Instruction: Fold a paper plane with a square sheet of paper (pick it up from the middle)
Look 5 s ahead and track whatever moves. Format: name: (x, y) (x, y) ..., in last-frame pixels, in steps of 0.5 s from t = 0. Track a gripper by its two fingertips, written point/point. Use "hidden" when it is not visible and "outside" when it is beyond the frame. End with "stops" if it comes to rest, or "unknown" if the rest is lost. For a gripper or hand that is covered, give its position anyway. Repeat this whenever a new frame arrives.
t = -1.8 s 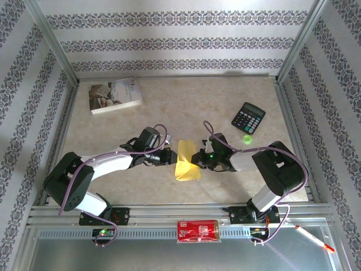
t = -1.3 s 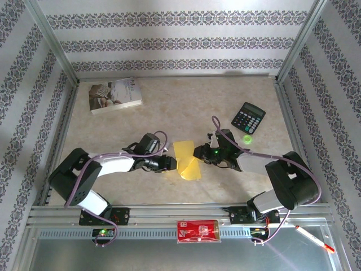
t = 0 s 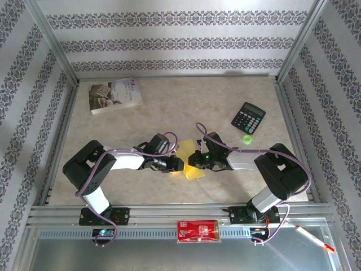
robot's left gripper: (180, 170)/(184, 169) (181, 166)/(185, 166) (186, 168)/(189, 168) (188, 168)/(191, 168) (188, 170)/(191, 170) (188, 171)/(191, 171) (185, 168)/(188, 168) (187, 169)/(187, 169) (184, 174)/(184, 174) stops

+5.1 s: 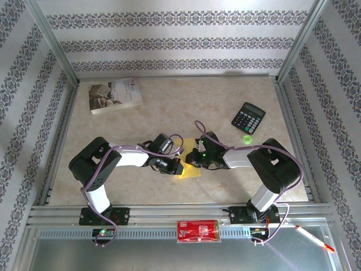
robot's left gripper: (183, 174)/(183, 174) (186, 168)/(186, 168) (186, 172)/(186, 172) (184, 174)/(184, 174) (182, 176)/(182, 176) (178, 180)/(178, 180) (183, 171)/(183, 171) (183, 174)/(183, 174) (179, 181)/(179, 181) (181, 168)/(181, 168) (183, 161)/(184, 161)
robot's right gripper: (186, 162)/(186, 162) (186, 163)/(186, 163) (186, 163)/(186, 163) (186, 163)/(186, 163) (186, 163)/(186, 163) (186, 163)/(186, 163) (186, 163)/(186, 163) (186, 163)/(186, 163) (186, 163)/(186, 163) (186, 162)/(186, 163) (200, 162)/(204, 163)

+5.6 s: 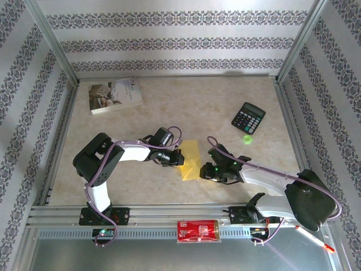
yellow folded paper: (191, 160) (191, 160) (191, 160) (191, 160) (191, 160) (190, 159) (190, 159) (191, 160) (198, 151) (206, 141) (199, 156)
robot's left gripper: (184, 164)/(184, 164) (184, 164)/(184, 164) (185, 164)/(185, 164) (185, 164)/(185, 164) (185, 164)/(185, 164) (185, 165)/(185, 165) (185, 165)/(185, 165) (185, 165)/(185, 165) (185, 162)/(188, 162) (165, 135)/(169, 132) (157, 137)/(162, 135)
robot's right gripper: (202, 175)/(208, 177) (202, 175)/(206, 176) (198, 172)/(202, 173) (201, 174)/(205, 176) (197, 172)/(200, 173) (197, 171)/(202, 173) (196, 170)/(201, 172) (197, 168)/(201, 170) (202, 169)/(202, 169) (213, 145)/(213, 145) (199, 165)/(199, 165)

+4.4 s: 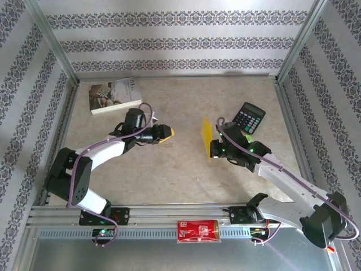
yellow folded paper: (208, 138) (201, 153) (194, 163) (187, 165) (184, 166) stops
robot's left gripper: (170, 136)/(174, 134) (157, 136)/(162, 134) (164, 141)/(168, 139) (182, 147)/(185, 145) (184, 152)/(185, 151) (183, 155)/(185, 154) stops
robot's right gripper: (212, 147)/(212, 147) (203, 162)/(203, 162) (188, 173)/(188, 173) (181, 177)/(181, 177) (178, 178)/(179, 178) (177, 178)/(179, 177) (180, 179)/(181, 178) (182, 173)/(182, 173) (184, 171)/(184, 171) stops

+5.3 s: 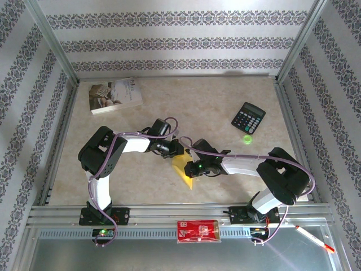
yellow folded paper: (183, 165) (183, 165) (183, 165) (183, 165) (183, 165) (183, 165) (183, 165) (182, 163) (178, 158) (177, 154) (177, 152)
robot's left gripper: (183, 155)/(184, 154) (183, 155)/(184, 154) (183, 155)/(184, 154) (183, 155)/(184, 154) (183, 155)/(184, 154) (183, 155)/(184, 154) (183, 151)/(187, 150) (175, 152)/(177, 151) (175, 166)/(175, 166) (180, 172)/(180, 172) (179, 167)/(179, 167)
robot's right gripper: (186, 172)/(186, 172) (187, 172)/(187, 172) (187, 171)/(187, 171) (187, 170)/(187, 170) (187, 171)/(187, 171) (187, 171)/(187, 171) (187, 171)/(187, 171) (185, 169)/(185, 169) (181, 163)/(181, 163) (181, 163)/(181, 163) (179, 157)/(179, 157)

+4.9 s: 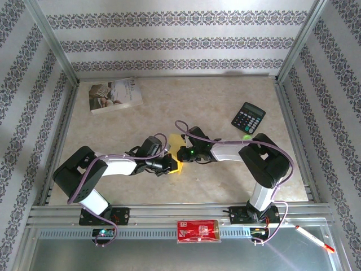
robot's left gripper: (179, 169)/(179, 169) (180, 167)/(180, 167) (181, 168)/(181, 168) (182, 171)/(182, 171) (182, 167)/(182, 167) (182, 170)/(182, 170) (181, 171)/(181, 171) (178, 164)/(178, 164) (175, 159)/(175, 159) (174, 159)/(174, 159) (173, 154)/(173, 154)

